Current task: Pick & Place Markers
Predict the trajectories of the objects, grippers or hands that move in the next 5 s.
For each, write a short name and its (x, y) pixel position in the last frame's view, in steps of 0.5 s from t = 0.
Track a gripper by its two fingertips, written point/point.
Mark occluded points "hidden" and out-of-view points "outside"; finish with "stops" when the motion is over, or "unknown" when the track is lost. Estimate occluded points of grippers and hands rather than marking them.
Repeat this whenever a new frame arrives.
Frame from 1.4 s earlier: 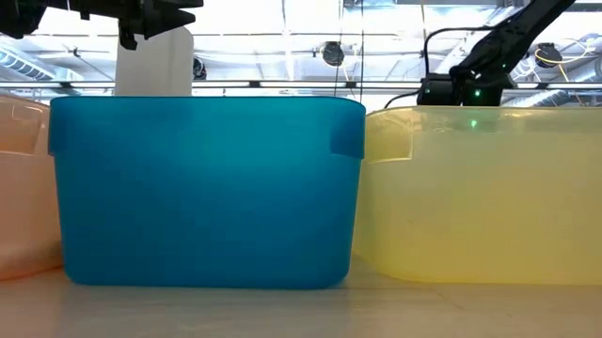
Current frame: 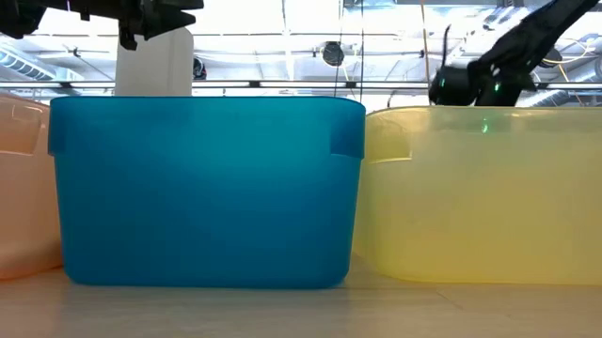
blue marker: hidden hidden (331, 39) (330, 43) (329, 44) (329, 42) (329, 41) (301, 28) hidden hidden hidden
robot's left gripper: (197, 16)/(204, 2) (223, 19)/(225, 4) (295, 33)/(298, 18) (327, 29)/(330, 12) (327, 30)/(330, 12) (331, 25)/(334, 7) (344, 31)/(349, 14) (335, 20)/(336, 17) (168, 26)/(166, 17) (98, 96)/(92, 52) (170, 31)/outside
robot's right gripper: (453, 189)/(453, 189) (381, 103)/(381, 104) (336, 54)/(335, 55) (333, 62)/(332, 62) (333, 59)/(332, 60) (332, 57)/(332, 58) (332, 56)/(332, 57) (333, 60)/(332, 63) (362, 71)/(359, 76) (370, 46)/(366, 52) (372, 51)/(368, 57)

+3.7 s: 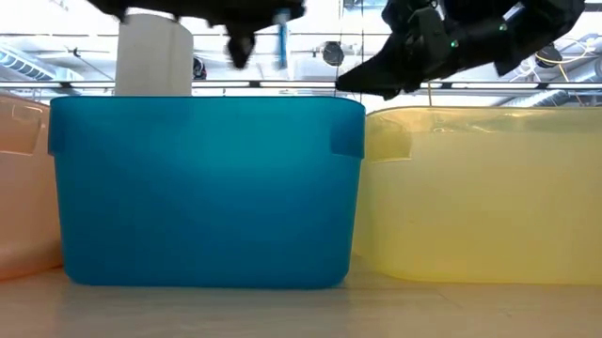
white marker with blue cap: hidden hidden hidden hidden hidden hidden hidden hidden (334, 24) (333, 25) (311, 16)
robot's left gripper: (299, 8)/(298, 2) (115, 82)/(115, 74) (110, 97)/(99, 38) outside (220, 12)/outside (228, 22)/(231, 3) (228, 26)/(231, 9) (231, 31)/(234, 14) (265, 34)/(266, 20) (329, 7)/outside (351, 12)/(352, 5)
robot's right gripper: (344, 83)/(343, 87) (368, 50)/(365, 55) (372, 51)/(368, 56) (370, 83)/(371, 85) (412, 179)/(417, 178) (409, 215)/(414, 215) (418, 220)/(419, 220) (378, 132)/(379, 132) (345, 43)/(345, 44) (342, 48)/(341, 49) (342, 47)/(341, 49)

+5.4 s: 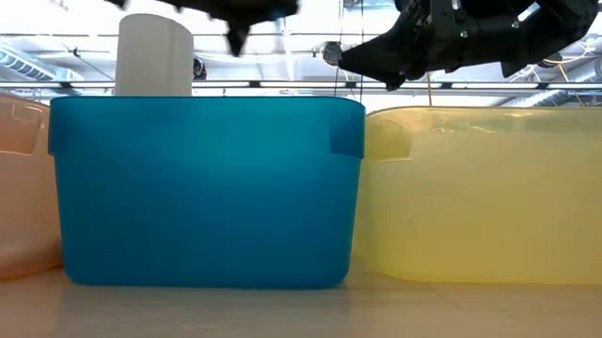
white marker with blue cap: (280, 6) (75, 94) hidden hidden hidden hidden hidden hidden hidden hidden hidden
robot's left gripper: (295, 6)/(295, 1) (102, 107)/(101, 98) (112, 111)/(103, 65) (185, 53)/(186, 24) (213, 150)/(228, 140) (206, 217)/(225, 214) (192, 224)/(202, 224) (229, 175)/(230, 175) (233, 128)/(235, 126) (250, 170)/(262, 162) (286, 212)/(298, 211)

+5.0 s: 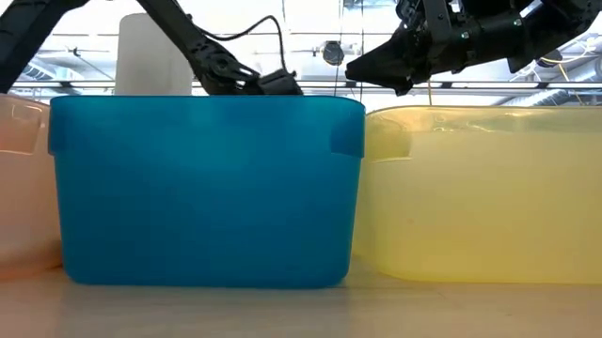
blue plastic bin: (207, 191) (207, 191) (207, 191) (207, 191) (207, 191) (207, 191) (207, 191) (207, 191) (203, 190) (189, 190) (189, 190)
robot's left gripper: (286, 212)/(298, 211) (271, 223)/(279, 226) (270, 221)/(271, 222) (280, 121)/(280, 121) (280, 34)/(280, 33) (263, 38)/(263, 38) (264, 31)/(263, 30) (267, 7)/(267, 5) (268, 16)/(268, 15) stops
robot's right gripper: (351, 71)/(350, 76) (351, 70)/(350, 76) (351, 72)/(350, 78) (355, 82)/(354, 87) (365, 93)/(366, 97) (375, 104)/(376, 107) (556, 154)/(559, 156) outside outside outside outside

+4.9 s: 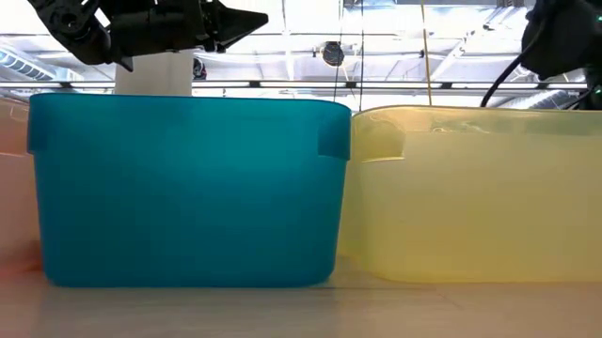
robot's right gripper: outside outside outside (533, 181)/(535, 181) (555, 22)/(556, 24) outside outside (589, 167)/(591, 168) (544, 169)/(554, 175) (525, 90)/(559, 122) (588, 121)/outside

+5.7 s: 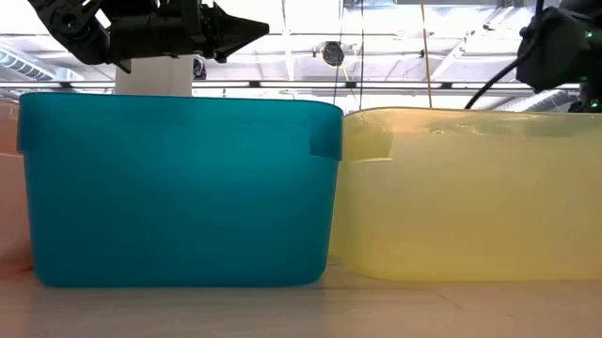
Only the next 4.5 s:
robot's left gripper: (269, 27)/(268, 27) (269, 27)/(268, 26) (268, 26)/(268, 25) (258, 73)/(259, 71) (201, 135)/(215, 127) (167, 206)/(195, 206) (130, 214)/(159, 221) (127, 217)/(152, 224) (133, 229)/(136, 230) (189, 171)/(191, 171)
robot's right gripper: outside (491, 194)/(491, 194) (385, 23)/(385, 23) (400, 42)/(400, 42) (394, 34)/(394, 34) (396, 31)/(396, 31) (396, 34)/(396, 34) stops

